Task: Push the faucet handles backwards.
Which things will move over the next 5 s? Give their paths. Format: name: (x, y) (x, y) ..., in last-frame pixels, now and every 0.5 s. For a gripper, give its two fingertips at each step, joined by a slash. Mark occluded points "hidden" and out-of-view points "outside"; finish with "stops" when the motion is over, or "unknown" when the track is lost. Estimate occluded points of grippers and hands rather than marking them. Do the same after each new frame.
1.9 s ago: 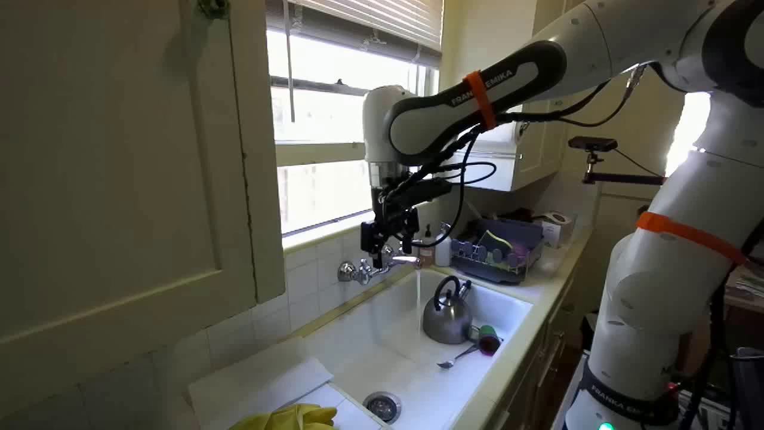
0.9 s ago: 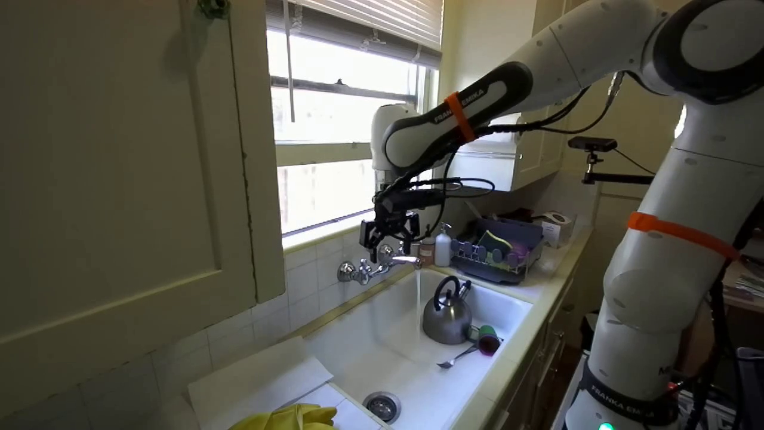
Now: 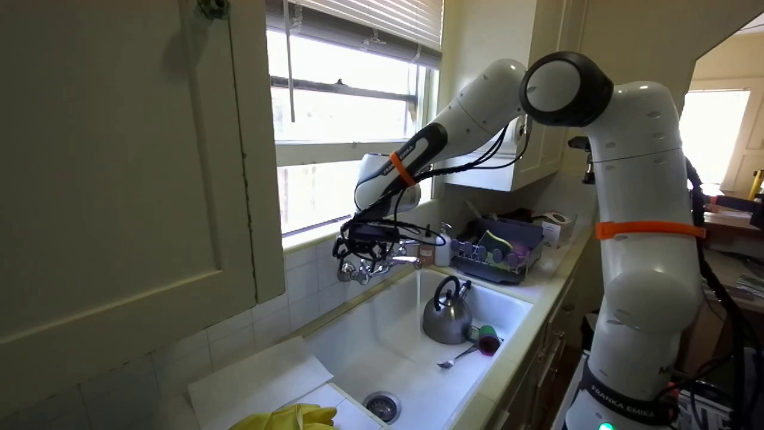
gripper: (371, 271)/(342, 269) (377, 268)/(349, 268) (375, 271)/(355, 271) (375, 271)/(363, 272) (373, 271)/(364, 272) (371, 272)/(364, 272) (365, 273)/(357, 272) (357, 272)/(351, 270) stops

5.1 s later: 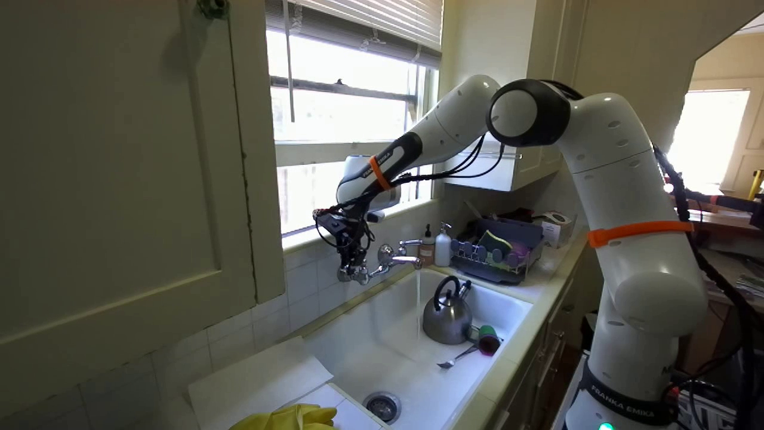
gripper: (351, 273)/(345, 268) (351, 279)/(338, 267) (356, 275)/(340, 261) (389, 255)/(364, 245) (417, 245)/(389, 239) (433, 241)/(406, 237) (435, 235)/(408, 235) (440, 227)/(422, 232) (437, 230)/(426, 237) stops

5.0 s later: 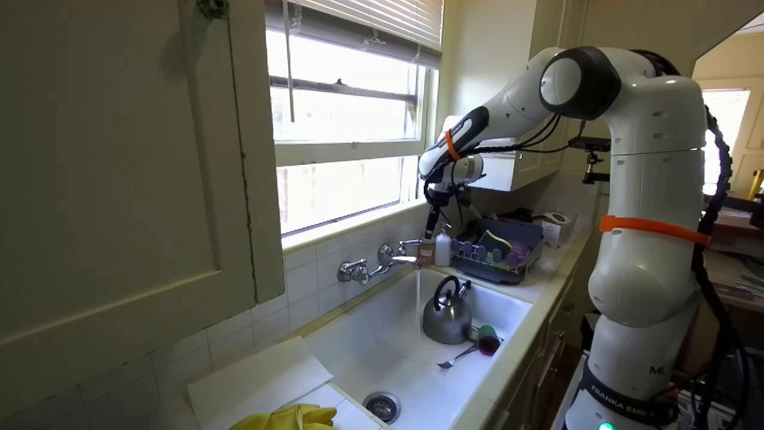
gripper: (432, 228)/(429, 239) (423, 230)/(426, 242) (416, 234)/(422, 245) (412, 240)/(416, 247) (413, 243)/(414, 245) (412, 242)/(415, 245) (410, 241)/(414, 243) (407, 241)/(412, 242) stops

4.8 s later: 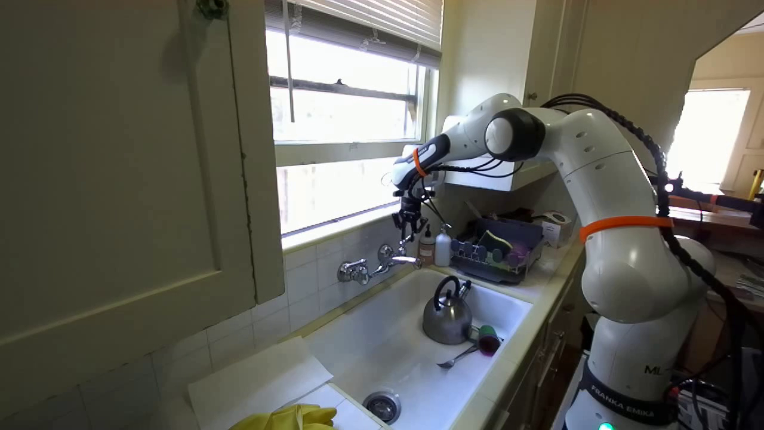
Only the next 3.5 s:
gripper: (405, 239)/(413, 241) (400, 234)/(419, 238) (400, 232)/(421, 237) (405, 223)/(422, 231) (417, 214)/(429, 224) (423, 217)/(426, 228) (427, 223)/(419, 234) (427, 227)/(410, 236)

